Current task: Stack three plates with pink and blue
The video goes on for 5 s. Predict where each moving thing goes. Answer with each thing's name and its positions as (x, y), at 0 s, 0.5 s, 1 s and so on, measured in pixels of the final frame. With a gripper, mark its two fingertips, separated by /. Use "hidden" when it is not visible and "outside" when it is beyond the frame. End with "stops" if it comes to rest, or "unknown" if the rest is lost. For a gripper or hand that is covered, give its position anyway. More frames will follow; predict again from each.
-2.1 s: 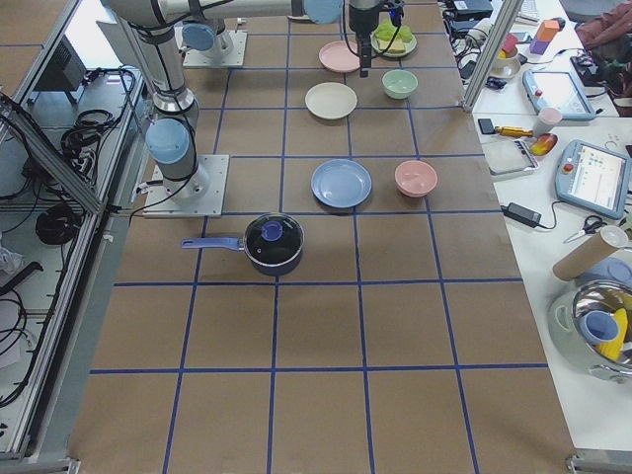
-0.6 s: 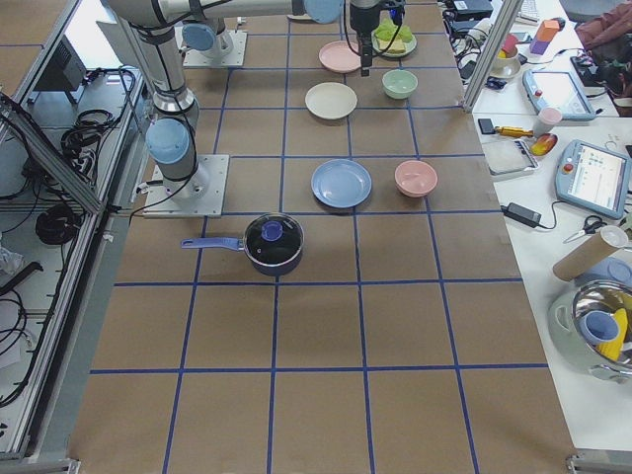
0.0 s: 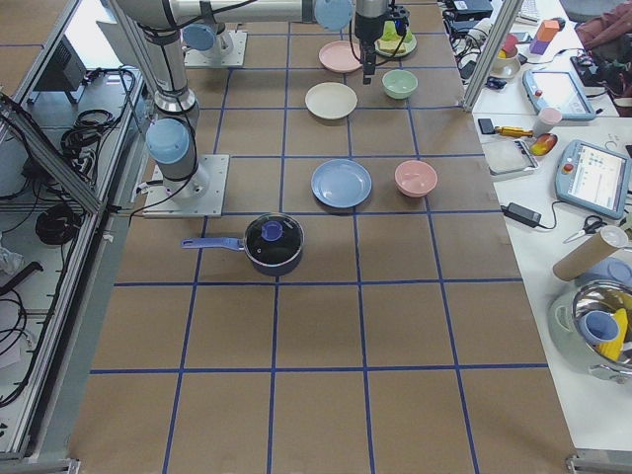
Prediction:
blue plate: (342, 184) (342, 184) (342, 184) (342, 184) (342, 184) (342, 184) (344, 183) (346, 182) (350, 181) stops
pink plate: (342, 56) (342, 56) (342, 56) (342, 56) (342, 56) (342, 56) (344, 55) (346, 54) (343, 63) (338, 76) (336, 85)
robot's left gripper: outside outside outside/(335, 3) (343, 30)/(344, 43) (341, 53)/(341, 66) (342, 65)/(341, 74) (344, 69)/(344, 70) (346, 64)/(346, 65) (344, 69)/(344, 70) (340, 95)/(340, 96) (338, 102)/(338, 103)
robot's right gripper: (364, 64)/(367, 83) (370, 99)/(370, 119) (365, 145)/(365, 166) (358, 175)/(357, 196) (348, 190)/(346, 212) (343, 195)/(341, 217) (338, 201)/(337, 212) (342, 203)/(342, 205) (348, 198)/(348, 200) (353, 196)/(353, 197) (353, 194)/(353, 195)

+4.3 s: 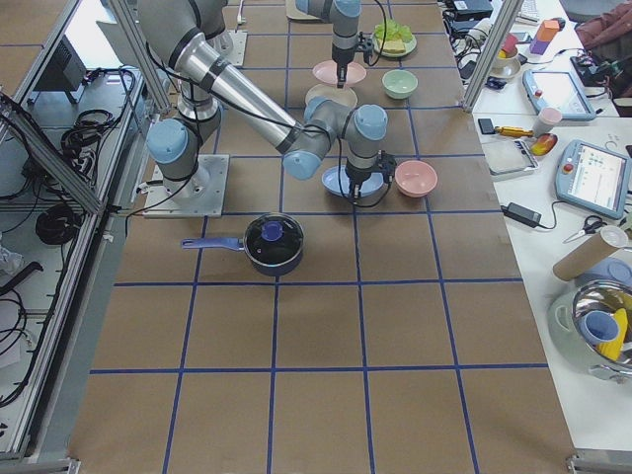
blue plate: (353, 181) (353, 180) (354, 179) (355, 176) (355, 165) (350, 140) (345, 114) (341, 91) (340, 92) (338, 93) (335, 95)
pink plate: (340, 72) (337, 81) (334, 89) (332, 96) stops
robot's left gripper: (341, 85)/(341, 86) (339, 100)/(339, 101) (337, 104)/(337, 105) (338, 94)/(339, 104) (345, 44)/(347, 61) outside/(341, 12) outside outside stops
robot's right gripper: (352, 197)/(352, 198) (353, 195)/(353, 196) (354, 194)/(354, 195) (354, 193)/(354, 194) (354, 180)/(354, 182) (351, 145)/(351, 146) (341, 111)/(341, 112) (331, 102)/(330, 103) (330, 103)/(329, 104) (332, 103)/(330, 108) (351, 95)/(344, 114)

